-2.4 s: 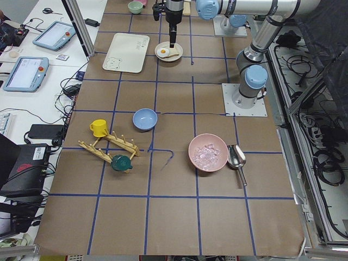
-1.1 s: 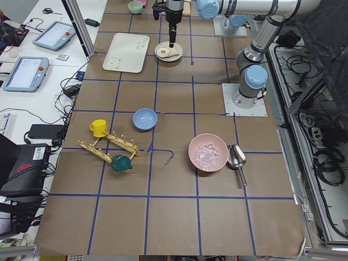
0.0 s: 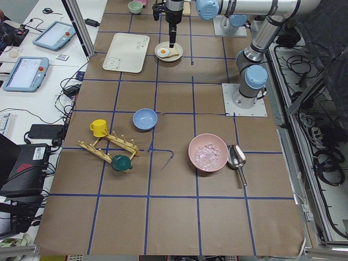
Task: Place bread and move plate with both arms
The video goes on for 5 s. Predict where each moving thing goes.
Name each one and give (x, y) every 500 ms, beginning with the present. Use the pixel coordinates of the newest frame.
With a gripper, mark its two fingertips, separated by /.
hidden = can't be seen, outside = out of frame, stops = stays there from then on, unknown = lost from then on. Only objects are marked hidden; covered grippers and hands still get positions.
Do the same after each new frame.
robot's right gripper: outside outside outside (169, 2)/outside (170, 9)/(169, 1) (171, 11)/(171, 5) (173, 12)/(172, 7) stops

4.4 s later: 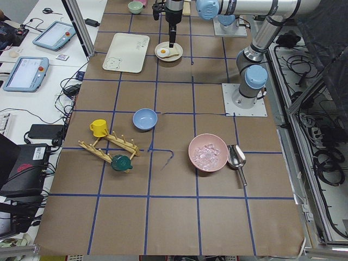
robot's right gripper: (173, 11)/(173, 10) (173, 10)/(173, 10) (171, 7)/(171, 6) (169, 3)/(169, 3) (165, 4)/(165, 4) (163, 24)/(163, 23) (166, 42)/(166, 42) (167, 46)/(167, 46) (168, 52)/(168, 46) (162, 29)/(162, 22) outside

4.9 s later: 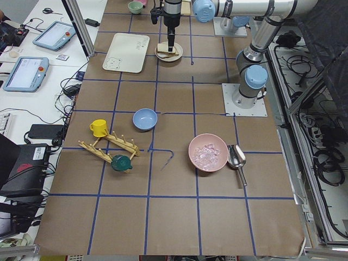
cream plate with bread and egg: (169, 52) (169, 52) (169, 52) (169, 52) (169, 52) (168, 51) (167, 51) (166, 49) (165, 46) (156, 45) (147, 45)
robot's left gripper: (171, 53)/(170, 43) (167, 59)/(166, 49) (157, 63)/(157, 52) (157, 65)/(156, 55) (162, 65)/(161, 56) (165, 66)/(164, 58) (167, 64)/(167, 61) (170, 60)/(170, 59) (165, 56)/(165, 55) (156, 55)/(156, 54) (140, 54)/(140, 54)
robot's right gripper: (161, 3)/outside outside stops

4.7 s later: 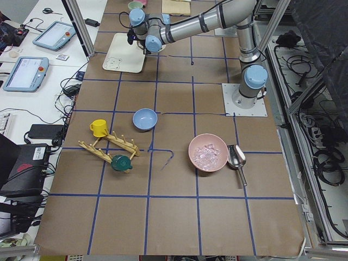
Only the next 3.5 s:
cream plate with bread and egg: (152, 44) (144, 46) (136, 47) (129, 49) stops
robot's left gripper: (149, 55)/(149, 54) (133, 54)/(133, 54) (126, 57)/(126, 57) (126, 57)/(126, 56) (122, 59)/(124, 48) (125, 57)/(128, 47) (137, 52)/(138, 41) (153, 54)/(152, 43)

